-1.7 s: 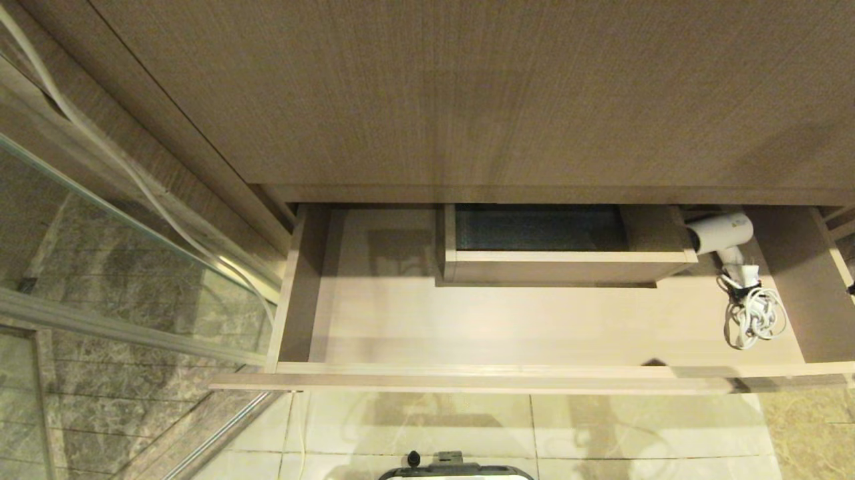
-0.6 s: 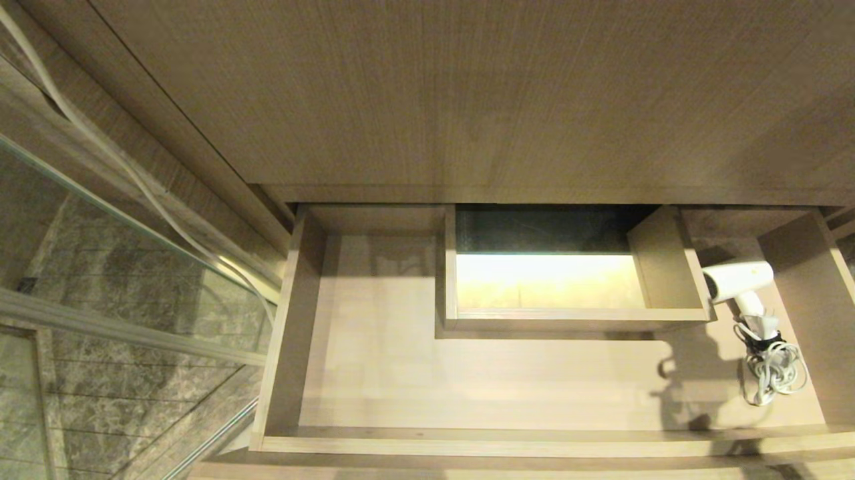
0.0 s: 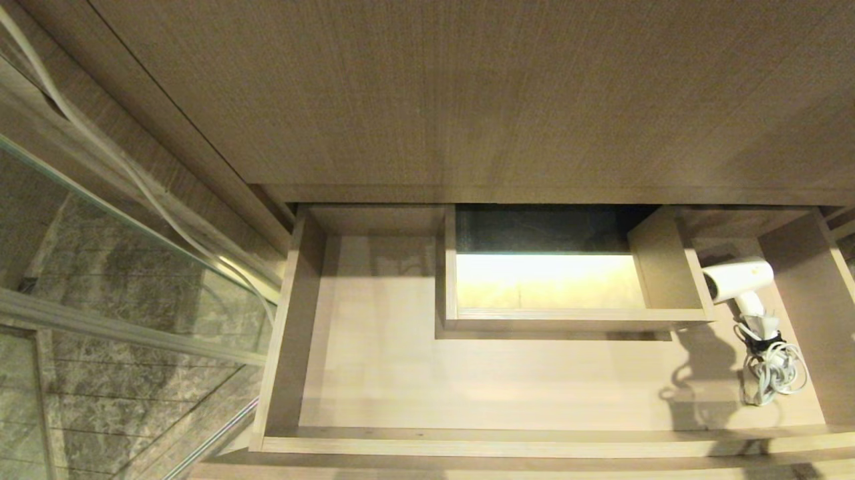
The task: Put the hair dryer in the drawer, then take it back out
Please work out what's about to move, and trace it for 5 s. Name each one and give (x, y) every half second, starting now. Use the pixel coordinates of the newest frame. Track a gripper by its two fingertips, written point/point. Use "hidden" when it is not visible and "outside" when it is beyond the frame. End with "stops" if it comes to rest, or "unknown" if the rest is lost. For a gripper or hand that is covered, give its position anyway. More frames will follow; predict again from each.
white hair dryer: (744, 295) (744, 295) (744, 295) (744, 295) (744, 295) (744, 295) (743, 295) (739, 296) (745, 295) (766, 291) (795, 284)
right gripper: outside outside (822, 313)/(831, 287) (780, 319)/(783, 290) (739, 324)/(735, 293) (726, 317)/(736, 289) (720, 317)/(739, 292) (719, 319)/(741, 297) (729, 315)/(750, 295) outside outside

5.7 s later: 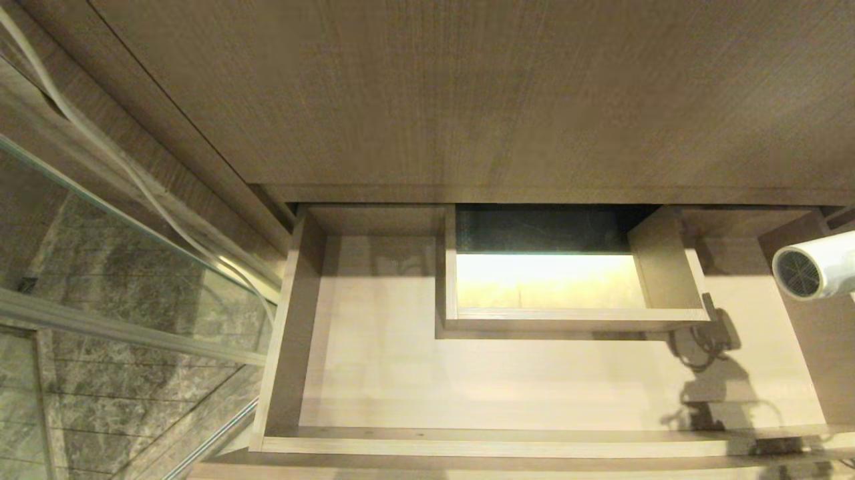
white hair dryer: (832, 275) (844, 272) (850, 259) (853, 245) (853, 239) (854, 235) hidden hidden hidden hidden hidden

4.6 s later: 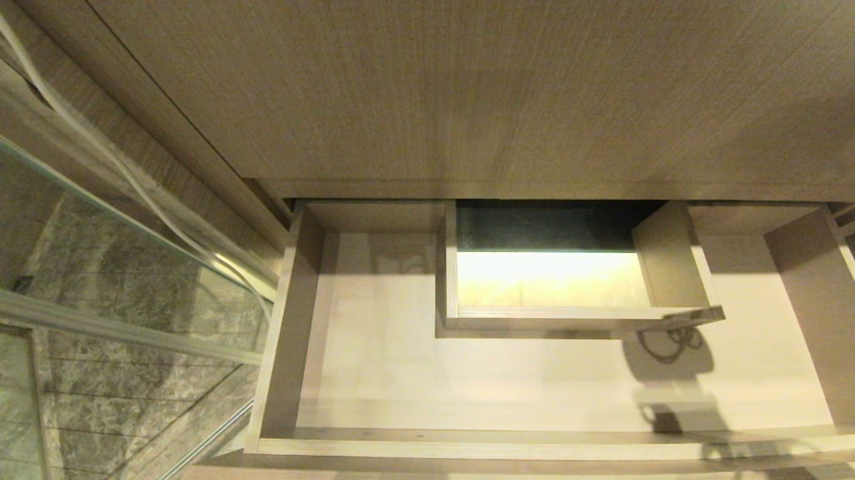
wooden drawer: (556, 347) (556, 347) (556, 348) (556, 348) (556, 348) (506, 342) (449, 339) stops

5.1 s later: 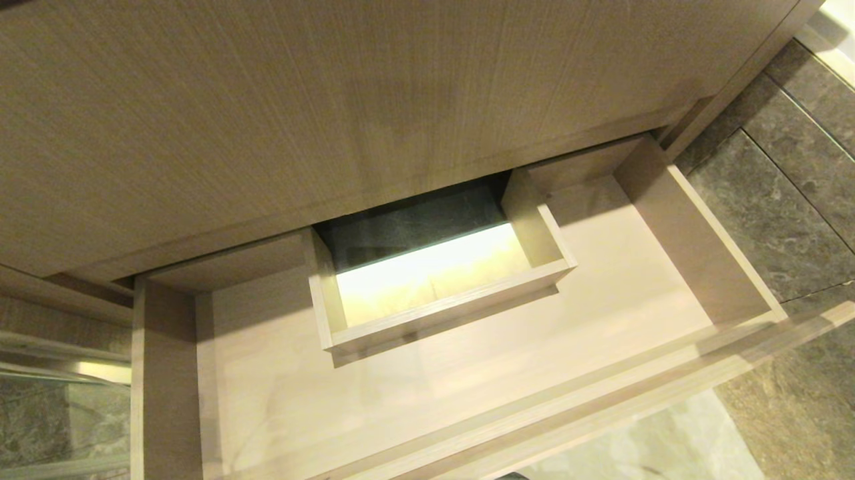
wooden drawer: (454, 339) (492, 339) (532, 347) (573, 359) (615, 371) stops

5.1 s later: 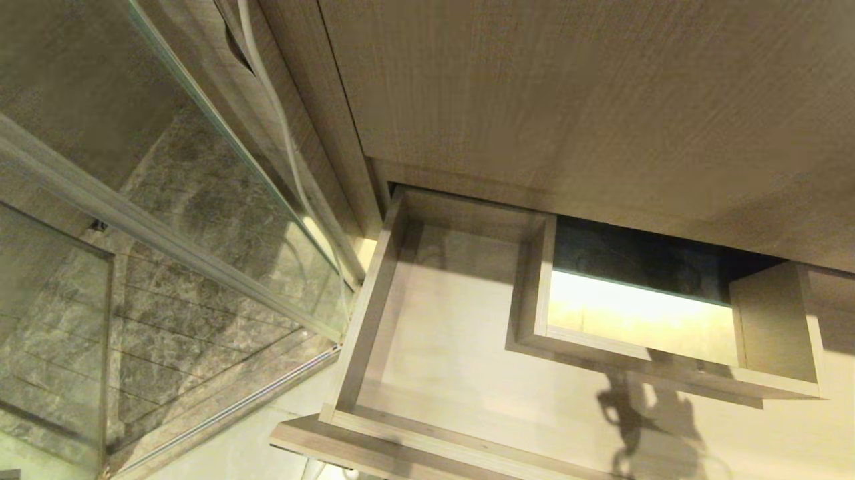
white hair dryer: hidden hidden (852, 263) (852, 263) (852, 260) (852, 261) (852, 261) (852, 259) (852, 251) stops
wooden drawer: (615, 371) (615, 371) (615, 371) (615, 371) (614, 372) (609, 377) (602, 382) (595, 386) stops

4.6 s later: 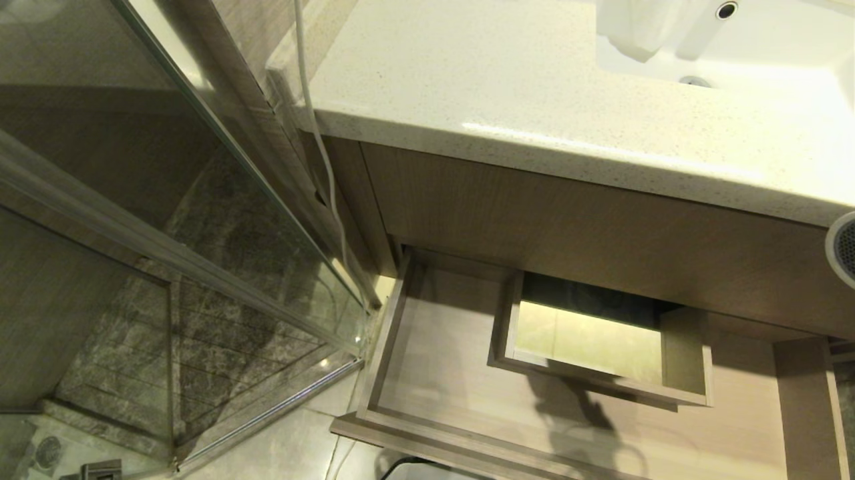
white hair dryer: (851, 248) (850, 245) (848, 247) (848, 240) (850, 241) (850, 241) (850, 236) (851, 230) (843, 219) (801, 178) (754, 132)
wooden drawer: (593, 388) (593, 388) (594, 394) (599, 415) (600, 417) (600, 417) (596, 418) stops

